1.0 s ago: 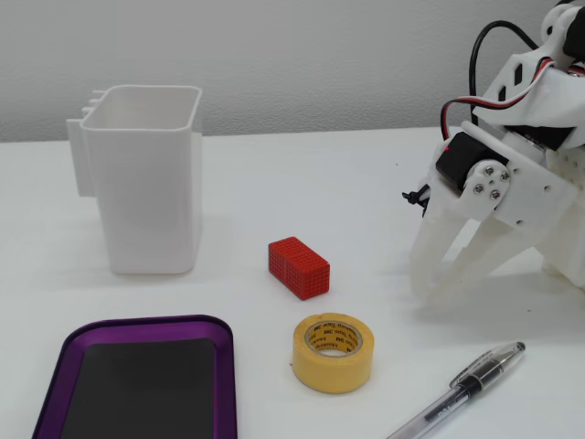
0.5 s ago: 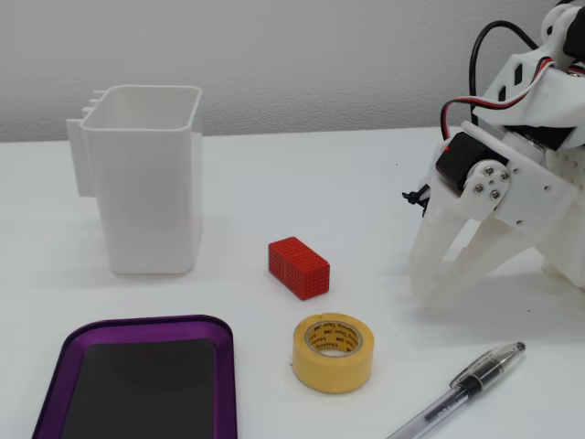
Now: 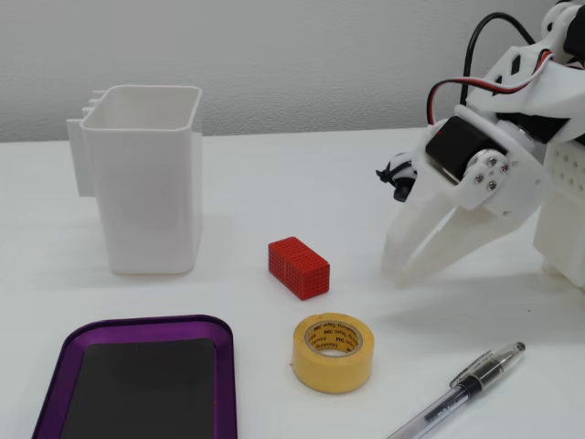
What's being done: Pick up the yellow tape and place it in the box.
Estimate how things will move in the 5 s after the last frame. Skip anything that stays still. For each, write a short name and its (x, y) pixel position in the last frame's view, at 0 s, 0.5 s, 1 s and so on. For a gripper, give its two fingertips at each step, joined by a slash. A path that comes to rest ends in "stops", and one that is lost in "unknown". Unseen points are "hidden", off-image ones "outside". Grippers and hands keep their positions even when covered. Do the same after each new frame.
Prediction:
yellow tape roll: (333, 353) (333, 353) (316, 358) (310, 360) (310, 360) (310, 361) (310, 363) (310, 364) (312, 363) (314, 361) (250, 260)
white robot gripper: (388, 277)/(398, 286) (347, 255)/(399, 261) (330, 309)/(383, 302) (322, 326)/(377, 315) (318, 313)/(374, 302) (321, 328)/(379, 315) (315, 351)/(375, 337) (311, 369)/(372, 354) (315, 367)/(373, 353) (319, 365)/(375, 352) (265, 263)/(294, 279)

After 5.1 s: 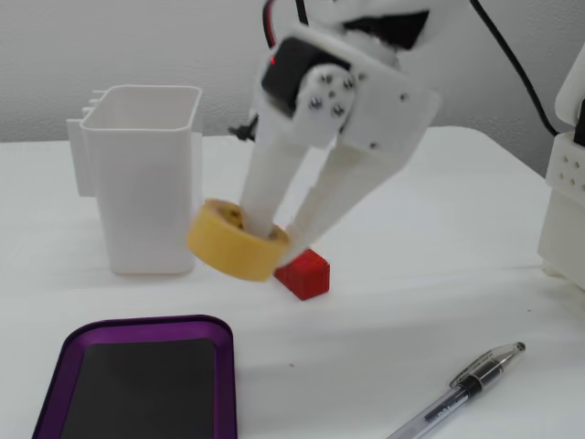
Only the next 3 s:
yellow tape roll: (238, 240) (200, 301) (162, 362) (147, 386) stops
white robot gripper: (254, 242)/(278, 264) (215, 287)/(256, 298) (176, 332)/(234, 332) (227, 317)/(287, 316) (339, 261)/(390, 268) (354, 255)/(399, 274) (347, 260)/(388, 290)

